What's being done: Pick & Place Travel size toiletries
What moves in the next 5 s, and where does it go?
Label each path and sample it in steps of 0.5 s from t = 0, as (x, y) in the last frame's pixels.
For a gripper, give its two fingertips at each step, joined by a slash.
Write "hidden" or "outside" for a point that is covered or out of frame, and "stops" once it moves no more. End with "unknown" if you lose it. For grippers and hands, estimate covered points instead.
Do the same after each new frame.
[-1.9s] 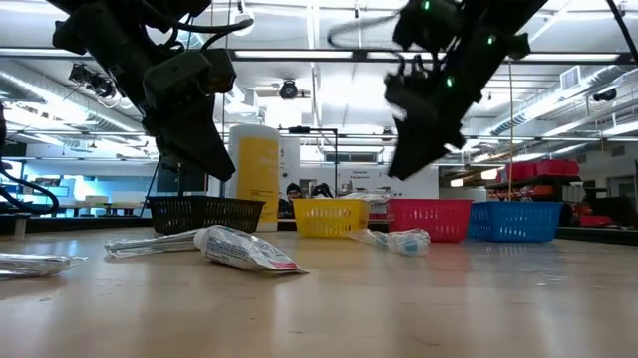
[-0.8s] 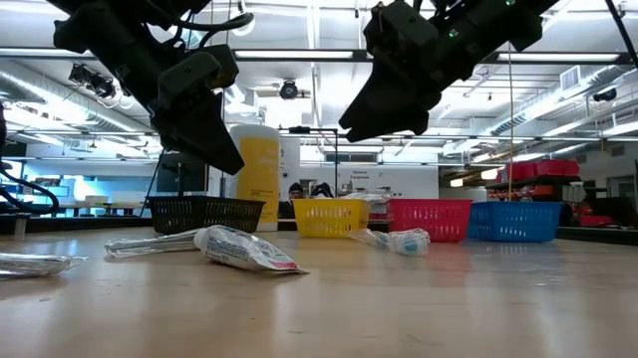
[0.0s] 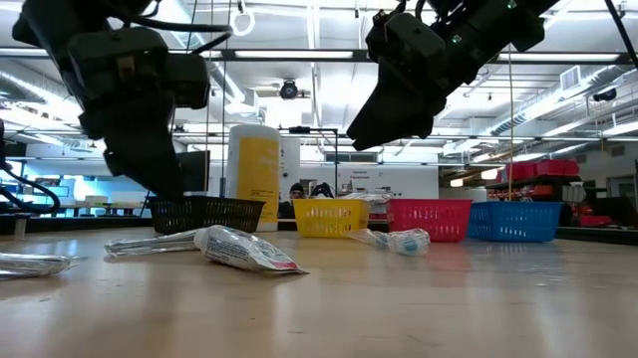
plastic-wrapped razor: (158, 243) (158, 243) (159, 242) (185, 230) (290, 181) (337, 147) (348, 139) (350, 142) (396, 160) (469, 185) (512, 207)
robot's left gripper: (181, 202)/(183, 192) (189, 197)/(189, 187) (199, 236)/(196, 236) (198, 243)/(198, 243) (302, 160)/(306, 156) (341, 114)/(345, 109) (340, 114)/(344, 110) (338, 116)/(344, 110) (324, 129)/(334, 123) (321, 134)/(331, 128) (321, 134)/(331, 128)
robot's right gripper: (349, 136)/(355, 147) (349, 137)/(354, 146) (350, 137)/(354, 147) (349, 137)/(354, 146) (342, 169)/(349, 177) (318, 141)/(326, 149) (326, 150)/(330, 153) (326, 150)/(330, 153) (396, 185)/(400, 186) (473, 172)/(478, 170) (495, 225)/(506, 220)

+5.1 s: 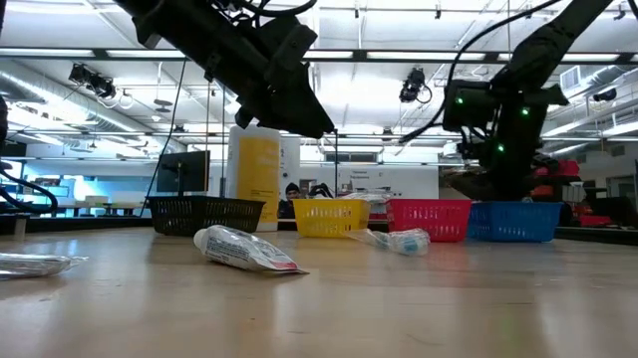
plastic-wrapped blue toothbrush: (391, 241) (391, 241) (391, 241) (391, 241) (400, 239) (416, 238) (424, 240) (432, 240) (408, 218) (384, 197) (361, 176)
robot's left gripper: (321, 134)/(331, 128) (321, 133)/(331, 128) (321, 134)/(331, 128) (321, 134)/(331, 129) (321, 134)/(331, 130) (321, 135)/(330, 130) (322, 135)/(330, 130) (322, 135)/(331, 130) (332, 131)/(331, 126) (325, 159)/(315, 156) (327, 176)/(322, 177)
robot's right gripper: (488, 221)/(501, 216) (399, 177)/(412, 180) (380, 162)/(389, 170) (387, 186)/(398, 198) (360, 229)/(375, 238) (354, 200)/(368, 208) (403, 238)/(419, 241) (407, 246)/(413, 247) (359, 189)/(360, 191) (341, 165)/(342, 167) (343, 168)/(343, 170)

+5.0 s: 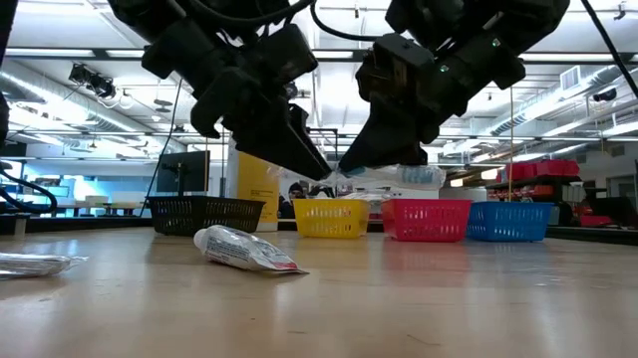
plastic-wrapped blue toothbrush: (361, 176) (361, 167) (359, 164) (333, 194) (332, 201) (338, 202) (342, 201) stops
robot's left gripper: (327, 176)/(322, 177) (337, 161)/(331, 163) (332, 165)/(330, 165) (296, 198)/(295, 199) (331, 136)/(333, 135) (346, 175)/(348, 174) (332, 208)/(335, 207) (331, 207)/(339, 205) (350, 163)/(360, 158) (301, 95)/(307, 91) (244, 99)/(249, 98)
robot's right gripper: (343, 168)/(343, 170) (338, 156)/(338, 159) (336, 157)/(337, 162) (367, 167)/(369, 172) (427, 114)/(431, 116) (427, 113)/(430, 114) (426, 113)/(429, 114) (426, 113)/(429, 114) (425, 112)/(429, 113) (407, 113)/(410, 116) (318, 104)/(322, 111)

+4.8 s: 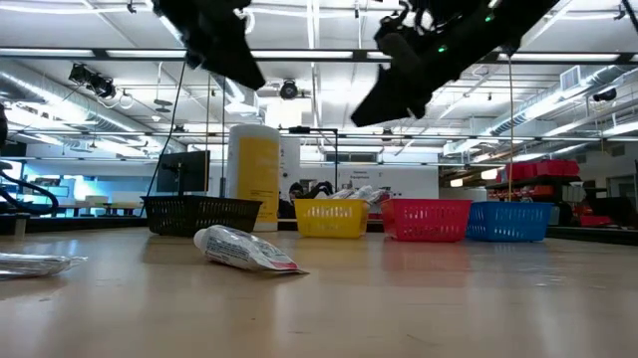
white toothpaste tube: (247, 250) (247, 250) (247, 250) (247, 250) (239, 250) (237, 250) (253, 245) (285, 242) (335, 229) (385, 217) hidden
robot's left gripper: (260, 87)/(265, 83) (236, 110)/(241, 110) (236, 106)/(241, 107) (236, 102)/(242, 104) stops
robot's right gripper: (354, 120)/(357, 124) (294, 112)/(294, 125) (261, 94)/(270, 116) (209, 164)/(230, 183) (226, 232)/(250, 237) (206, 170)/(232, 184) (231, 262)/(254, 258) (277, 263)/(283, 259) (399, 151)/(403, 146) (403, 202)/(409, 198) (394, 201)/(404, 196)

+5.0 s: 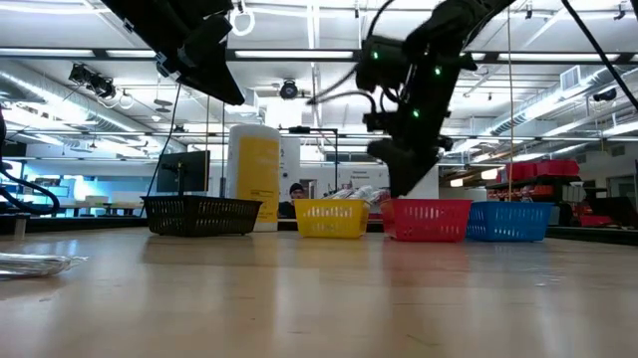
plastic-wrapped razor: (32, 265) (32, 265) (32, 265) (26, 263) (26, 262) (29, 260) (32, 259) (191, 210) (304, 179) (317, 179) (339, 187)
robot's left gripper: (237, 101)/(242, 101) (223, 104)/(224, 93) (115, 61)/(90, 21) outside outside outside outside (192, 219)/(190, 222) (296, 185)/(298, 188) (312, 182)/(314, 185) (314, 184)/(316, 187)
robot's right gripper: (394, 201)/(404, 196) (353, 171)/(361, 169) (334, 154)/(342, 157) (338, 137)/(343, 143) (340, 135)/(344, 138) (341, 136)/(344, 139) (324, 126)/(325, 132) (300, 117)/(297, 131) (314, 169)/(317, 172) (325, 184)/(328, 185) (330, 188)/(331, 188)

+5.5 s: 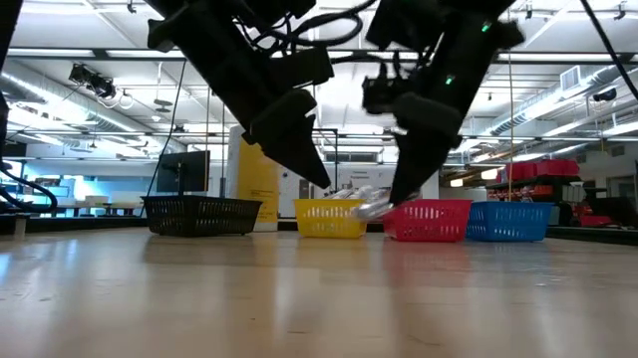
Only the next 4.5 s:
plastic-wrapped razor: (387, 204) (478, 146) (492, 199) hidden hidden hidden hidden hidden hidden hidden
robot's left gripper: (319, 179)/(326, 184) (321, 178)/(328, 183) (322, 177)/(329, 182) (297, 163)/(303, 167) (178, 91)/(183, 94) (160, 106)/(159, 103) (152, 67)/(150, 62) (163, 60)/(159, 55) (162, 63)/(157, 58) (154, 75)/(147, 71)
robot's right gripper: (391, 208)/(393, 208) (480, 153)/(485, 150) (489, 203)/(495, 199) (468, 193)/(478, 189) (448, 83)/(448, 85) (485, 35)/(483, 36) (511, 37)/(508, 38) (527, 50)/(525, 51) (534, 55)/(532, 56) (537, 69)/(534, 70)

